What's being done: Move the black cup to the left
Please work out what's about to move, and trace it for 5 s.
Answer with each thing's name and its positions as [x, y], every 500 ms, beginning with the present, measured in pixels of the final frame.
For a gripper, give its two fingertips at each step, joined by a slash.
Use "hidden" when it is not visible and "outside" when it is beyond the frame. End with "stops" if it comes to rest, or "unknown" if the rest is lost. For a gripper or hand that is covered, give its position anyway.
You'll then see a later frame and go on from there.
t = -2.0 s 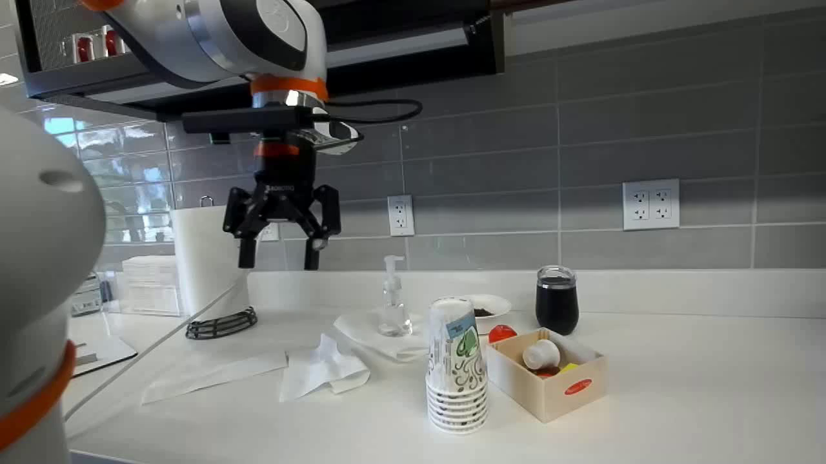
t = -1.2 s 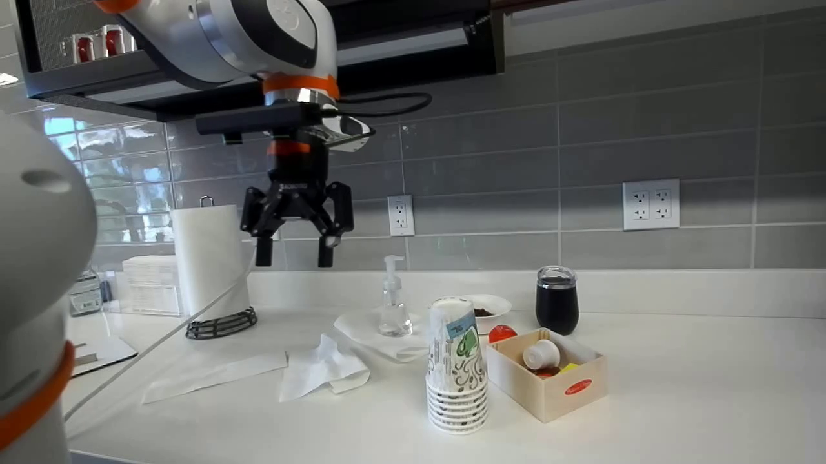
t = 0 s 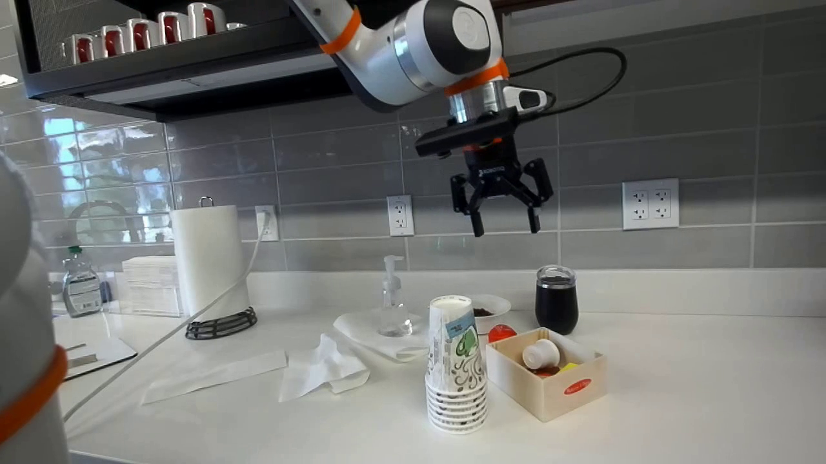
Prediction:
gripper: [535, 230]/[482, 236] [557, 255]/[511, 255] [576, 268]/[533, 267] [574, 279]/[533, 277] [580, 308]/[538, 305] [574, 276]/[534, 276] [563, 255]/[525, 257] [574, 263]/[534, 265] [573, 267]/[533, 268] [569, 268]/[529, 269] [565, 262]/[526, 266]

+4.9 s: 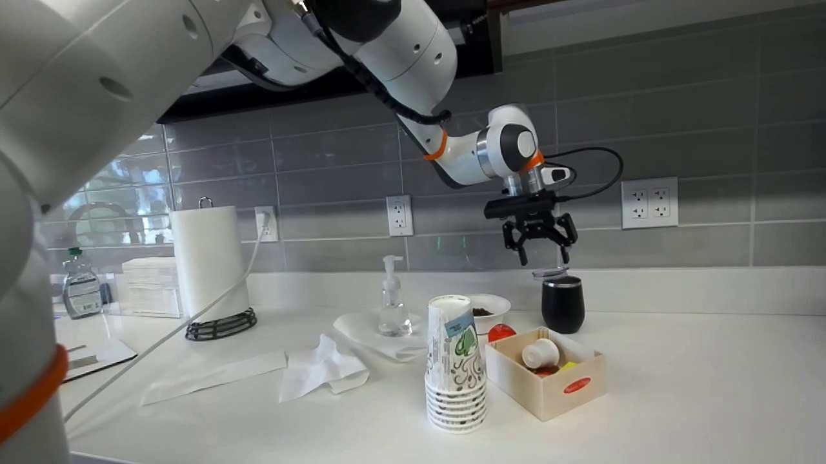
clear plastic lid: [550, 272] [550, 272] [550, 272] [550, 272] [550, 272] [550, 272] [551, 275] [556, 312] stops
gripper: [565, 262]/[526, 265] [565, 264]/[527, 268] [563, 266]/[526, 271] [569, 266]/[532, 273] [570, 268]/[534, 274] [570, 268]/[535, 274] [574, 276]/[539, 281] [574, 284]/[549, 287] [578, 284]/[549, 288] [568, 290]/[561, 291] [564, 290]/[561, 290]

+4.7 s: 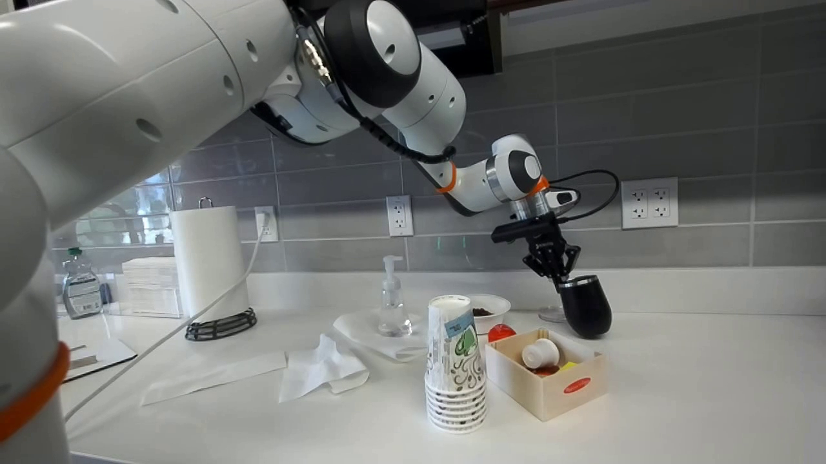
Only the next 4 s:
black cup: [585, 307] [557, 293] [530, 280] [495, 268] [430, 262] [365, 256] [340, 271] [324, 291] [308, 311]
gripper: [565, 291]/[563, 291] [559, 283]/[557, 283] [529, 266]/[527, 266] [481, 253]/[478, 254] [413, 235]/[411, 236] [346, 243]/[343, 244] [302, 259]/[299, 260] [293, 281]/[290, 282] [292, 300]/[289, 301]

